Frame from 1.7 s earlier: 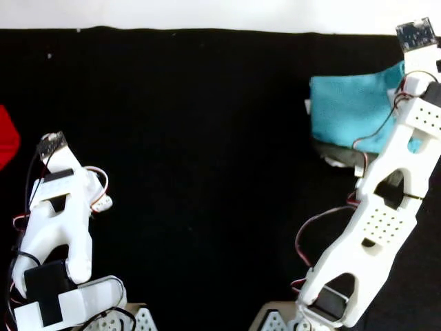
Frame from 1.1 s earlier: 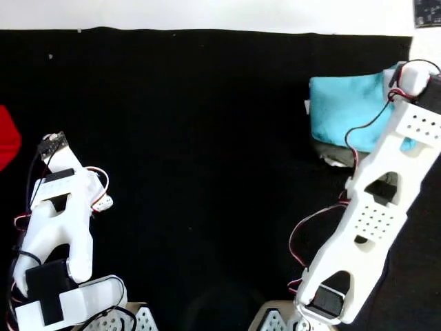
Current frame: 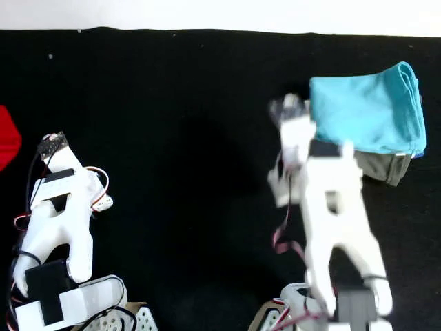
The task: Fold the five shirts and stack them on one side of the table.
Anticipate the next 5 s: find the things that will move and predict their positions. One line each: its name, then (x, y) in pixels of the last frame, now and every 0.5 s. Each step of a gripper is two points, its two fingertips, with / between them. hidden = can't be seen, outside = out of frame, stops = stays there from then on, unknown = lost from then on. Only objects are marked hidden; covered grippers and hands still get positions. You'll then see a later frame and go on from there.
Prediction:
red T-shirt: (7, 137) (7, 137) (7, 137) (7, 137) (18, 145) (38, 157) (57, 170) (82, 178) (84, 181) (84, 181) (87, 175)
left gripper: (90, 200)/(95, 197) (89, 200)/(94, 197) outside outside outside outside (143, 137)/(149, 137) (119, 143)/(152, 140) (61, 190)/(77, 185) (39, 226)/(52, 220) (41, 230)/(55, 223)
right gripper: (296, 190)/(303, 190) (290, 208)/(297, 207) (288, 215)/(294, 214) (288, 215)/(294, 214) (288, 215)/(294, 214) (288, 215)/(294, 214) (288, 215)/(294, 214) (287, 211)/(294, 210) (266, 189)/(278, 185) (221, 176)/(235, 169) (225, 149)/(233, 145)

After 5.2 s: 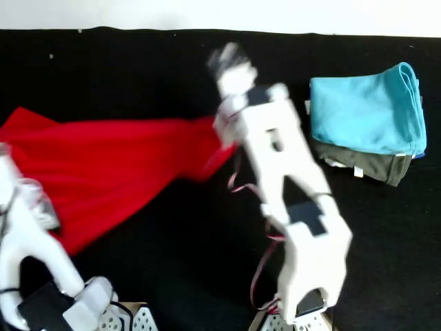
red T-shirt: (90, 171) (127, 149) (157, 132) (167, 130) (178, 127) (181, 128) (185, 130) (172, 105) (174, 112) stops
left gripper: (44, 229)/(59, 222) (94, 230)/(109, 228) (71, 172)/(85, 167) (81, 150)/(96, 145) (91, 128)/(107, 123) (107, 143)/(119, 140) (124, 159)/(132, 157) (105, 114)/(112, 113) (101, 123)/(112, 120) (140, 143)/(156, 145) (149, 149)/(161, 150)
right gripper: (233, 131)/(238, 128) (256, 95)/(263, 94) (291, 84)/(297, 84) (304, 81)/(310, 81) (317, 79)/(323, 79) (318, 86)/(324, 86) (318, 92)/(325, 92) (311, 74)/(318, 74) stops

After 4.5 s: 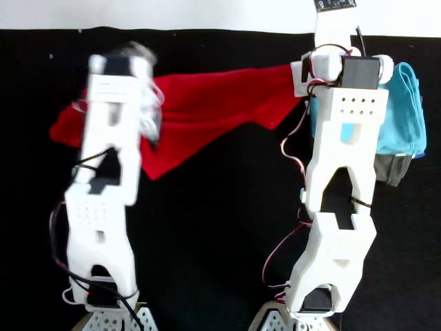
red T-shirt: (174, 114) (174, 114) (175, 114) (183, 108) (199, 99) (225, 129) (223, 139) (203, 122) (201, 127) (204, 145) (206, 152)
left gripper: (140, 143)/(156, 145) (149, 149)/(161, 150) (158, 154)/(166, 155) (147, 134)/(153, 135) (83, 98)/(91, 100) (30, 102)/(40, 104) (35, 89)/(44, 90) (62, 56)/(68, 57) (78, 74)/(84, 75) (105, 121)/(111, 121) (110, 151)/(116, 151)
right gripper: (311, 74)/(318, 74) (311, 77)/(318, 77) (311, 79)/(318, 79) (320, 63)/(327, 63) (348, 29)/(358, 30) (390, 30)/(403, 32) (372, 24)/(384, 25) (321, 4)/(329, 4) (306, 33)/(313, 33) (293, 85)/(299, 85) (291, 124)/(297, 124)

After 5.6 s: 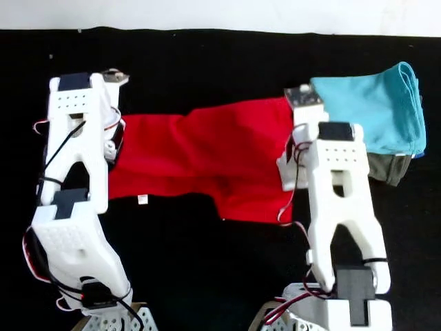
red T-shirt: (207, 158) (207, 159) (205, 160) (205, 160) (192, 156) (185, 153) stops
left gripper: (108, 166)/(114, 166) (105, 175)/(111, 174) (85, 153)/(102, 152) (124, 132)/(134, 134) (94, 131)/(102, 130) (78, 137)/(85, 135) (83, 154)/(92, 153) (90, 170)/(97, 167) (92, 175)/(99, 172) stops
right gripper: (289, 178)/(296, 178) (287, 197)/(293, 197) (281, 171)/(296, 169) (267, 128)/(283, 126) (269, 126)/(281, 124) (261, 134)/(271, 132) (238, 158)/(250, 154) (218, 187)/(230, 180) (212, 198)/(223, 191) (214, 194)/(223, 189) (216, 190)/(223, 187)

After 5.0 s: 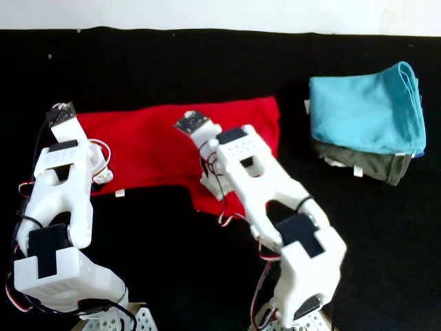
red T-shirt: (185, 153) (185, 154) (185, 154) (185, 154) (185, 154) (178, 146) (174, 143) stops
left gripper: (92, 175)/(99, 172) (92, 175)/(99, 172) (92, 175)/(99, 172) (92, 175)/(99, 172) (92, 175)/(99, 172) (92, 175)/(99, 172) (92, 175)/(99, 172) (92, 175)/(99, 172) (92, 175)/(99, 172) (84, 170)/(93, 165) (76, 165)/(88, 158)
right gripper: (216, 190)/(223, 187) (207, 193)/(219, 185) (203, 203)/(216, 194) (215, 212)/(223, 206) (222, 197)/(227, 194) (226, 155)/(231, 152) (223, 124)/(230, 121) (218, 127)/(228, 123) (208, 152)/(220, 146) (209, 147)/(222, 140) (211, 142)/(223, 135)

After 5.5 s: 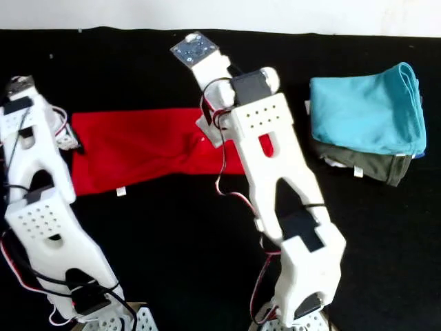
red T-shirt: (174, 143) (167, 145) (160, 146) (113, 155) (117, 156) (125, 155) (135, 152) (145, 149) (152, 146) (155, 145) (158, 143)
left gripper: (68, 160)/(83, 151) (65, 158)/(76, 152) (62, 157)/(69, 153) (18, 172)/(23, 169) (44, 152)/(50, 149) (78, 139)/(83, 138) (115, 132)/(121, 131) (152, 124)/(159, 125) (165, 124)/(173, 125) (160, 127)/(171, 129) (156, 131)/(169, 133)
right gripper: (212, 137)/(225, 130) (231, 134)/(244, 127) (249, 131)/(263, 124) (261, 144)/(275, 138) (273, 191)/(283, 187) (279, 214)/(289, 211) (284, 222)/(293, 219) (288, 230)/(296, 228) (289, 232)/(298, 230) (289, 230)/(298, 228) (289, 228)/(298, 226)

